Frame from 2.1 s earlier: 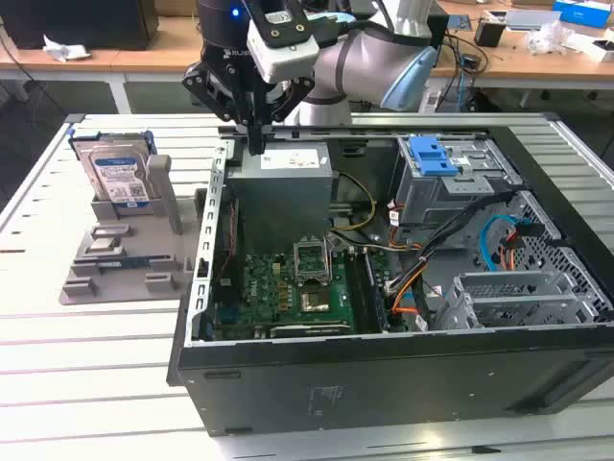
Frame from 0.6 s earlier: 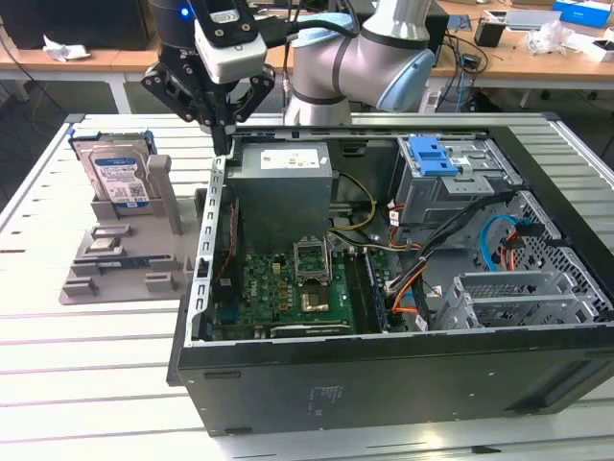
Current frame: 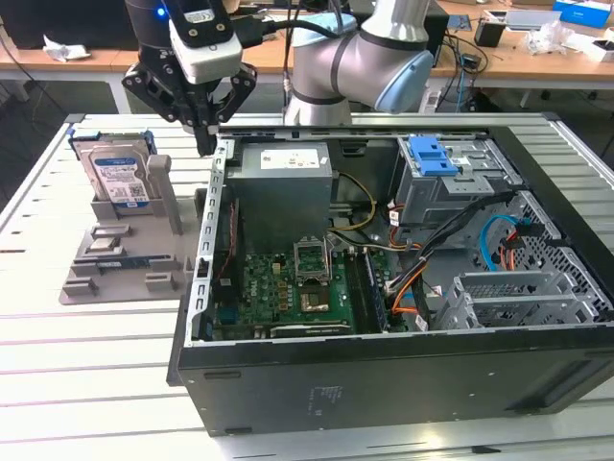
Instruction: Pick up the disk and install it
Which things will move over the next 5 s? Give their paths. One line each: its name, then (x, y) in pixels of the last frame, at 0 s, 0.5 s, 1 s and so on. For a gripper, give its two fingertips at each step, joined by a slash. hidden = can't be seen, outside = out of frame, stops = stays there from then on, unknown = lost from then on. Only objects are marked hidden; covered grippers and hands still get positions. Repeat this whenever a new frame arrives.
black robot gripper: (203, 155)/(211, 154) (193, 155)/(200, 154) (181, 156)/(189, 154) (168, 156)/(176, 154) (156, 156)/(164, 154) (143, 156)/(152, 154) (134, 156)/(143, 154) (124, 156)/(132, 154) (113, 156)/(121, 154) (102, 156)/(111, 154) (91, 156)/(100, 154)

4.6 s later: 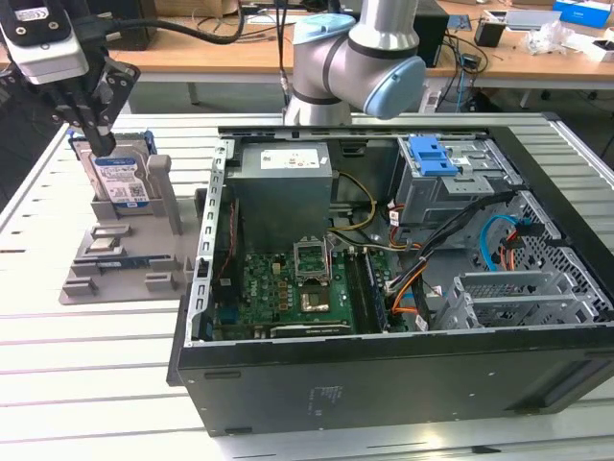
black robot gripper: (100, 156)/(108, 154) (89, 156)/(97, 154) (78, 156)/(86, 154) (67, 156)/(75, 154) (61, 154)/(69, 152) (56, 152)/(65, 150) (57, 146)/(65, 144) (59, 139)/(67, 137) (55, 138)/(63, 136) (49, 137)/(58, 135) (46, 137)/(54, 135)

